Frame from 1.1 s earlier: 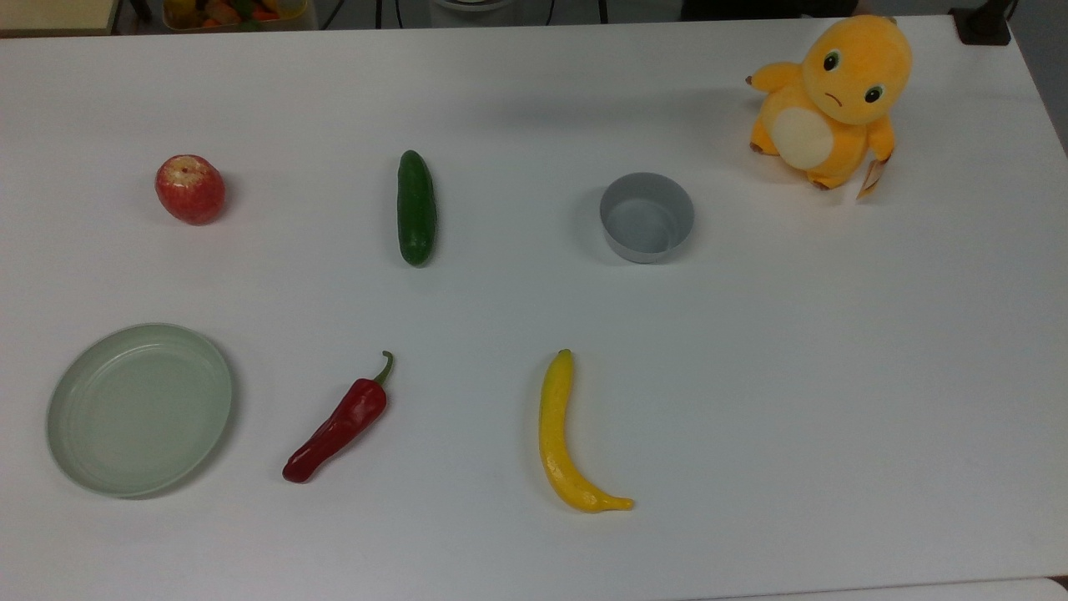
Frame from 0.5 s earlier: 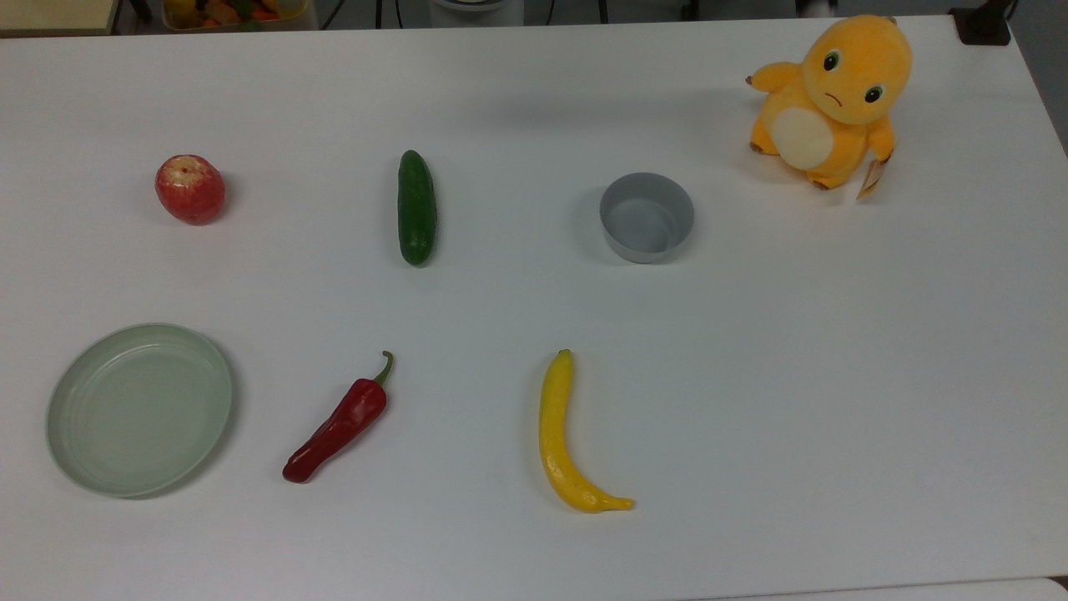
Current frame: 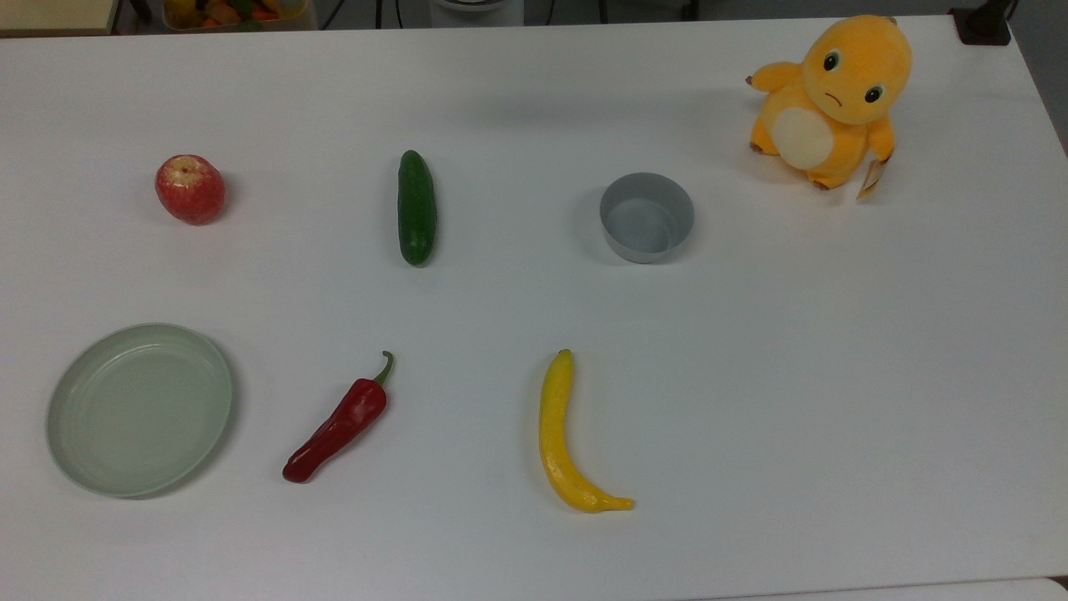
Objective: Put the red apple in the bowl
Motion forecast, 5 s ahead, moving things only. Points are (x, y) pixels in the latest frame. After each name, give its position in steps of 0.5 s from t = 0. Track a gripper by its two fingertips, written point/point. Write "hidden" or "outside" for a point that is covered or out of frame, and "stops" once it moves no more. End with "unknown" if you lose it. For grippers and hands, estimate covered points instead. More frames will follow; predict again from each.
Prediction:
red apple: (190, 189) (190, 189) (190, 189) (190, 189) (190, 189) (190, 189) (190, 189) (190, 189) (190, 188) (192, 181) (236, 144)
gripper: outside outside outside (101, 2)/(187, 10) (114, 90)/(195, 98) (130, 136)/(208, 143) (141, 155)/(217, 161) (146, 169)/(220, 174) (159, 180)/(224, 184) (158, 175)/(217, 179) (189, 133)/(255, 130)

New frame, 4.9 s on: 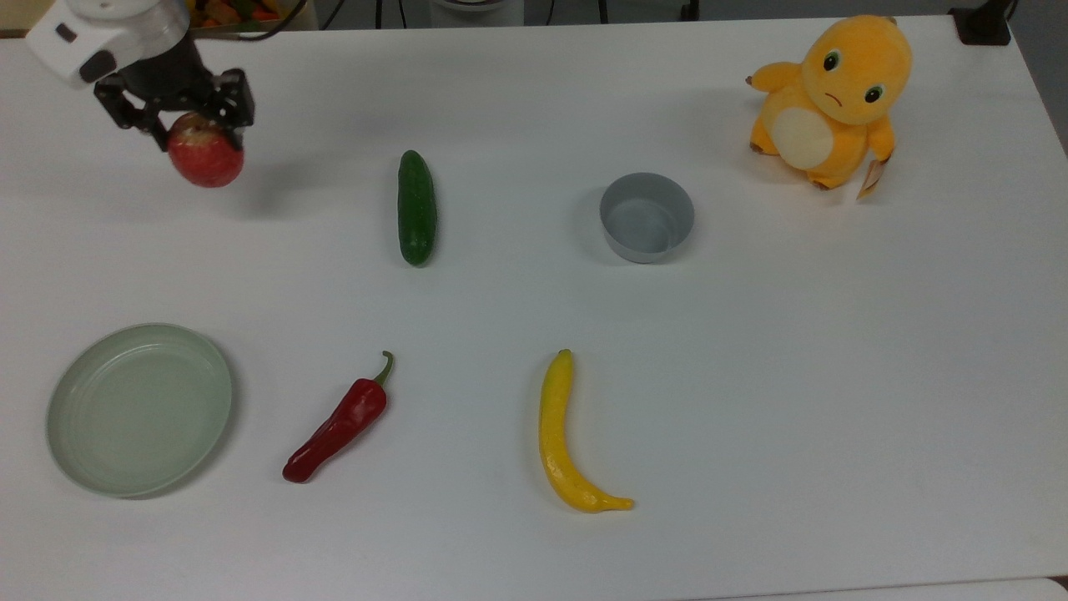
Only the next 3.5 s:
red apple: (205, 149) (339, 127) (494, 144) (615, 170) (662, 193) (656, 202) (641, 205) (640, 216)
gripper: (171, 143)/(236, 142) (293, 122)/(363, 114) (469, 143)/(534, 128) (578, 172)/(639, 157) (640, 195)/(697, 180) (626, 201)/(681, 187) (614, 200)/(683, 184) (537, 82)/(621, 78)

